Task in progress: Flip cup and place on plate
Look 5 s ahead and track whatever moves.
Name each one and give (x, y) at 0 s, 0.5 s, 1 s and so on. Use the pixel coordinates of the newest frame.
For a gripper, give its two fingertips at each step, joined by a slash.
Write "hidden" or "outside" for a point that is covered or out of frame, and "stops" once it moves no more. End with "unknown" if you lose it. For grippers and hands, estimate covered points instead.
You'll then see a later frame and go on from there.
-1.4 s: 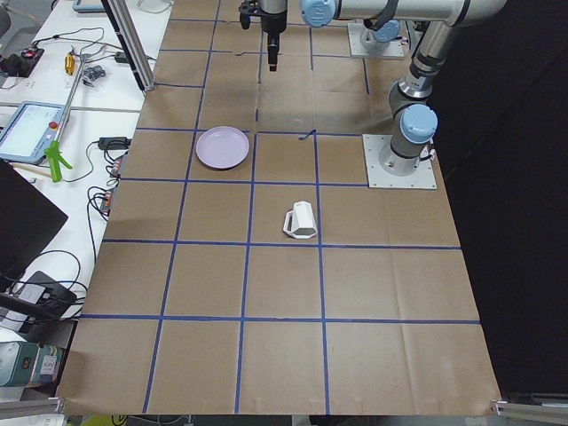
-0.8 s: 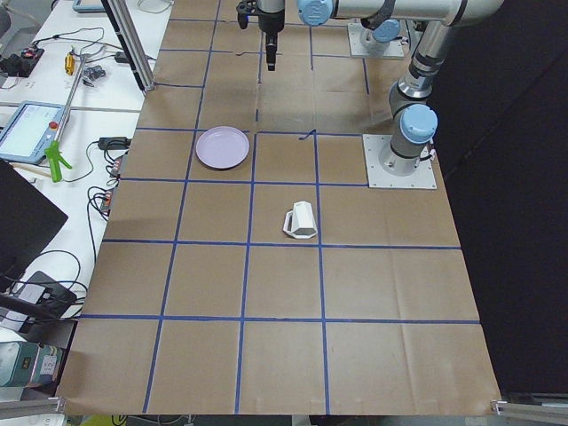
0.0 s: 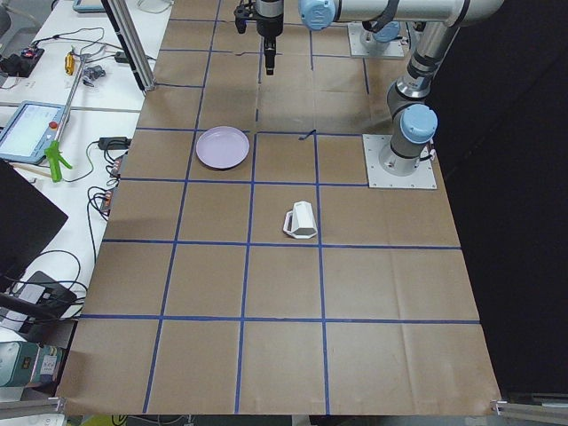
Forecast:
white faceted cup: (301, 220) (301, 220) (301, 220) (301, 220) (301, 220) (301, 220) (301, 220) (297, 214) (294, 208) (277, 186) (249, 150)
robot's left gripper: (270, 92)/(267, 72) (271, 126)/(270, 104) (283, 184)/(284, 157) (290, 227)/(289, 198) (302, 244)/(302, 217) (307, 235)/(310, 212) (307, 231)/(310, 209) (306, 221)/(307, 214) (297, 209)/(297, 207) (280, 174)/(280, 173) (256, 139)/(256, 138)

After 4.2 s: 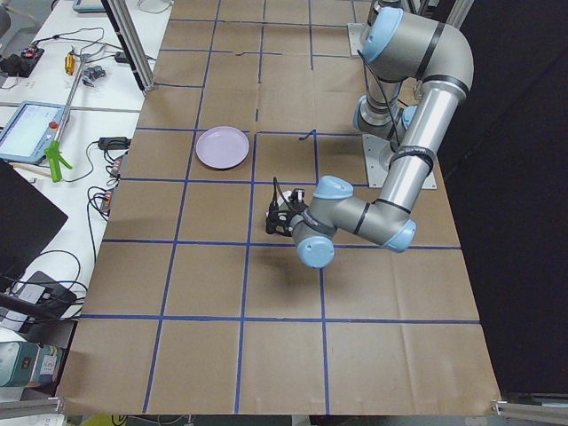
white faceted cup: (292, 205) (264, 169) (242, 143) (231, 140) (220, 136) (217, 134) (220, 134) stops
robot's left gripper: (290, 196)/(290, 195) (270, 157)/(270, 156) (245, 128)/(245, 127) (231, 120)/(231, 119) (225, 123)/(225, 122) (227, 123)/(227, 123) (229, 127)/(230, 126) (226, 129)/(234, 118) (235, 107)/(245, 91) (256, 79)/(261, 62) (261, 72)/(265, 54)

